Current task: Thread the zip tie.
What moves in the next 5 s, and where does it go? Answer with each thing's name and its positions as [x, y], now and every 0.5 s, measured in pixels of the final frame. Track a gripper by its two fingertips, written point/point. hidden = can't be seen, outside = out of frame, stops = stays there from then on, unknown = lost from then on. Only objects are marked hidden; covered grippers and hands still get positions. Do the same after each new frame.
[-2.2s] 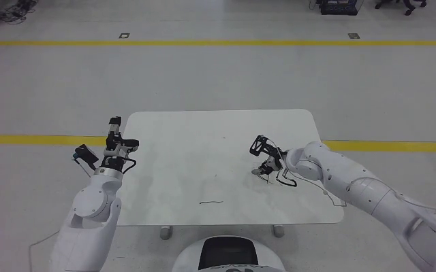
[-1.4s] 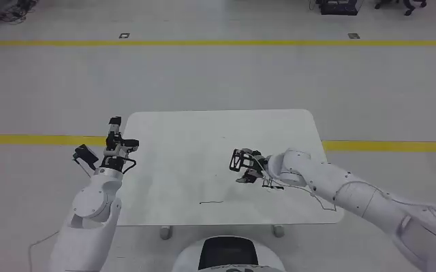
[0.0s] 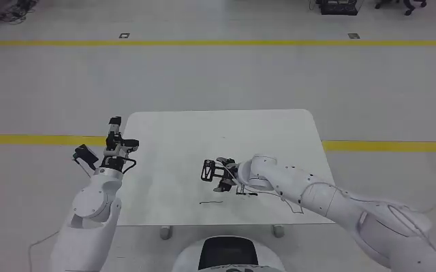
robot's right gripper: [215, 193]/[222, 158] [206, 205]/[212, 170] [203, 212]/[211, 179] [206, 217]/[213, 182] [211, 220]/[217, 185] [212, 218]/[218, 184] [211, 209]/[214, 194] [211, 205]/[213, 197] [212, 203]/[212, 200] stops

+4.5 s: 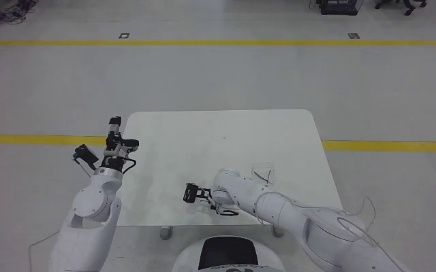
black zip tie: [212, 201] [211, 199] [213, 195] [220, 187] [226, 180] [228, 179] [229, 174] [230, 168] [231, 163] [231, 160] [232, 149]
robot's right gripper: [213, 202]/[213, 201] [212, 200]/[212, 200] [213, 195]/[213, 195] [218, 185]/[219, 185] [227, 180]/[227, 180] [230, 179]/[230, 178] [229, 180]/[229, 179] [230, 169]/[230, 169] [231, 164]/[231, 164] [230, 164]/[231, 164] [232, 148]/[232, 148]

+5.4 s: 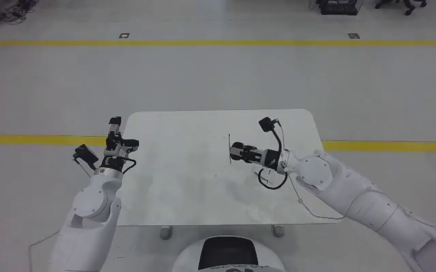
black zip tie: [230, 149] [230, 154] [231, 159] [232, 158] [232, 157] [235, 156] [240, 152] [242, 153] [242, 151] [243, 148] [240, 145]
robot's left gripper: [133, 142]/[117, 119] [133, 142]/[117, 119] [133, 142]/[117, 119] [135, 141]/[120, 117] [178, 146]/[184, 129] [185, 147]/[201, 136] [202, 155]/[226, 152] [201, 154]/[228, 155] [200, 150]/[233, 167] [198, 147]/[233, 167] [207, 147]/[239, 178]
robot's right gripper: [230, 150]/[230, 150] [230, 156]/[230, 156] [231, 161]/[231, 161] [230, 161]/[230, 161] [232, 159]/[232, 159] [233, 155]/[233, 155] [241, 153]/[241, 153] [241, 153]/[241, 153] [243, 153]/[243, 153] [242, 149]/[242, 150] [240, 146]/[240, 146]

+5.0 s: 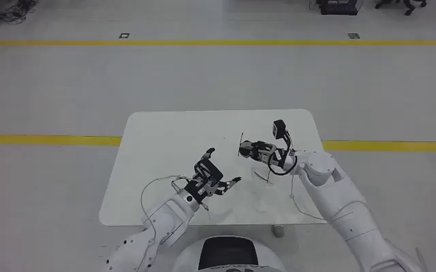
black zip tie: [240, 145] [238, 144] [238, 143] [237, 141] [237, 141] [237, 140] [236, 139] [235, 138] stops
robot's left gripper: [207, 147]/[239, 178] [211, 134]/[236, 168] [213, 136]/[236, 169] [213, 136]/[237, 169] [213, 126]/[234, 160] [216, 123]/[232, 157] [218, 119]/[230, 155] [228, 128]/[233, 149] [231, 131]/[235, 152] [232, 134]/[234, 146] [233, 137]/[234, 146]
robot's right gripper: [240, 146]/[240, 146] [238, 145]/[238, 146] [238, 144]/[238, 144] [236, 142]/[237, 143] [236, 142]/[236, 142] [236, 141]/[236, 142] [236, 140]/[236, 140] [237, 138]/[237, 138] [234, 137]/[234, 137] stops

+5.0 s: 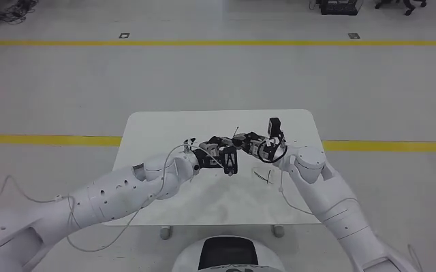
black zip tie: [233, 137] [232, 138] [231, 138] [229, 140] [225, 142] [222, 147] [218, 149] stops
robot's left gripper: [233, 137]/[234, 146] [233, 138]/[233, 146] [232, 139]/[233, 144] [233, 142]/[233, 142] [229, 140]/[229, 141] [223, 147]/[223, 147] [219, 146]/[219, 146] [212, 142]/[212, 142] [210, 146]/[211, 146] [209, 146]/[209, 146] [206, 145]/[206, 145]
robot's right gripper: [234, 137]/[234, 137] [233, 137]/[233, 137] [232, 138]/[232, 139] [232, 139]/[232, 139] [234, 129]/[234, 150] [247, 127]/[246, 155] [249, 129]/[248, 158] [249, 129]/[248, 158] [249, 129]/[248, 158] [249, 129]/[248, 158] [254, 141]/[250, 161]

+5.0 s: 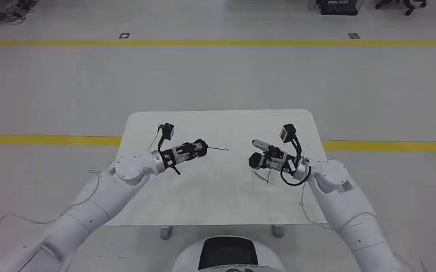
black zip tie: [215, 148] [216, 145] [218, 152] [220, 162] [225, 164] [226, 167] stops
robot's left gripper: [206, 145]/[206, 145] [206, 146]/[206, 145] [209, 148]/[209, 148] [211, 159]/[211, 159] [215, 161]/[215, 161] [217, 162]/[217, 162] [218, 163]/[218, 163] [219, 164]/[219, 164] [219, 165]/[219, 164] [219, 165]/[219, 164] [219, 172]/[219, 159]
robot's right gripper: [254, 141]/[250, 161] [250, 150]/[246, 167] [251, 153]/[247, 169] [252, 163]/[247, 176] [253, 163]/[246, 176] [244, 169]/[242, 174] [243, 169]/[241, 173] stops

